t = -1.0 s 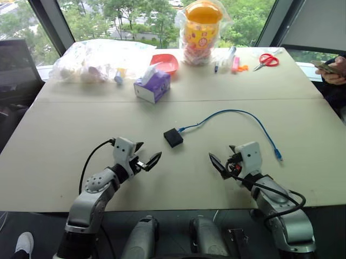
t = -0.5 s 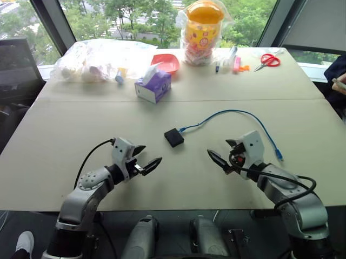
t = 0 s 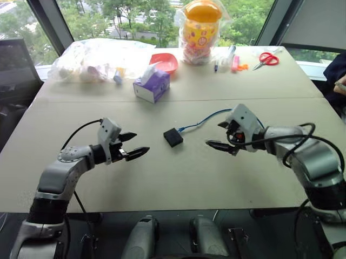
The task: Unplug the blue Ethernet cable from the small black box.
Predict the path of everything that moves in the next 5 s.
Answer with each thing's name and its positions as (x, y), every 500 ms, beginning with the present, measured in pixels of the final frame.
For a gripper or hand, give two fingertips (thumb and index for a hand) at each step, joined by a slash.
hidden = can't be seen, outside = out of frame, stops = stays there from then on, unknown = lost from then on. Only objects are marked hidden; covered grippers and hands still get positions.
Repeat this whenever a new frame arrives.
small black box: (174, 138) (174, 138) (168, 137) (167, 122) (172, 107) (168, 111) (165, 115) (163, 116) (161, 116) (160, 117) (159, 119)
blue Ethernet cable: (237, 122) (237, 122) (231, 121) (233, 121) (238, 120) (236, 121) (233, 124) (232, 126) (230, 129) (229, 130) (229, 131)
smartphone: (342, 86) hidden (333, 86) (333, 87) (333, 90) (334, 90) (333, 89) (331, 87) (329, 85) (328, 82) (329, 77)
left gripper: (137, 134)/(150, 148) (137, 125)/(149, 140) (133, 125)/(146, 140) (146, 115)/(158, 127) (162, 102)/(172, 112) (166, 105)/(170, 112) (166, 109)/(167, 115) (164, 110)/(165, 115) (162, 110)/(163, 116) (161, 111)/(162, 116) (160, 112)/(160, 118)
right gripper: (205, 142)/(217, 125) (183, 132)/(189, 119) (175, 133)/(177, 127) (180, 119)/(182, 115) (188, 102)/(189, 98) (184, 106)/(185, 102) (178, 112)/(181, 103) (175, 113)/(178, 106) (173, 113)/(175, 109) (172, 114)/(175, 110) (172, 116)/(175, 112)
human hand: (337, 83)/(334, 90) (338, 84)/(336, 90) (325, 79)/(322, 86) (325, 80)/(322, 87) (326, 83)/(322, 89) (327, 82)/(323, 89) (327, 82)/(323, 88) (327, 81)/(322, 85) (327, 79)/(321, 82) (328, 76)/(321, 81) (330, 71)/(322, 79)

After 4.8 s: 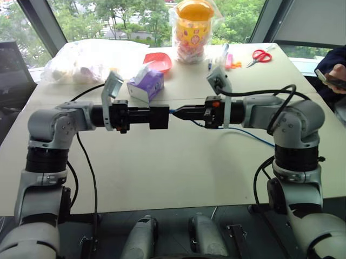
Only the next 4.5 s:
small black box: (159, 117) (158, 121) (157, 123) (158, 125) (161, 125) (161, 125) (157, 122) (157, 122) (168, 128) (173, 131)
blue Ethernet cable: (229, 131) (229, 132) (229, 132) (229, 132) (231, 132) (231, 133) (234, 137) (235, 137) (228, 133) (223, 132)
smartphone: (329, 80) (330, 74) (327, 65) (325, 59) (322, 59) (321, 59) (322, 60) (322, 61) (326, 63) (325, 62)
left gripper: (160, 111)/(161, 116) (159, 115)/(159, 120) (158, 117)/(159, 123) (159, 119)/(160, 125) (162, 120)/(162, 125) (162, 119)/(162, 125) (158, 116)/(158, 122) (158, 115)/(158, 121) (170, 124)/(171, 129) (175, 127)/(177, 133)
right gripper: (172, 114)/(175, 111) (172, 118)/(175, 115) (178, 113)/(181, 109) (178, 115)/(181, 108) (171, 123)/(175, 115) (171, 123)/(173, 118) (179, 126)/(181, 124) (191, 124)/(195, 119) (200, 109)/(209, 98) (206, 98)/(220, 83)
human hand: (330, 73)/(323, 81) (330, 68)/(321, 76) (330, 54)/(317, 65) (330, 45)/(315, 61) (327, 45)/(315, 64) (326, 45)/(313, 65) (326, 46)/(314, 65) (326, 49)/(314, 66) (326, 55)/(318, 67) (324, 56)/(318, 66)

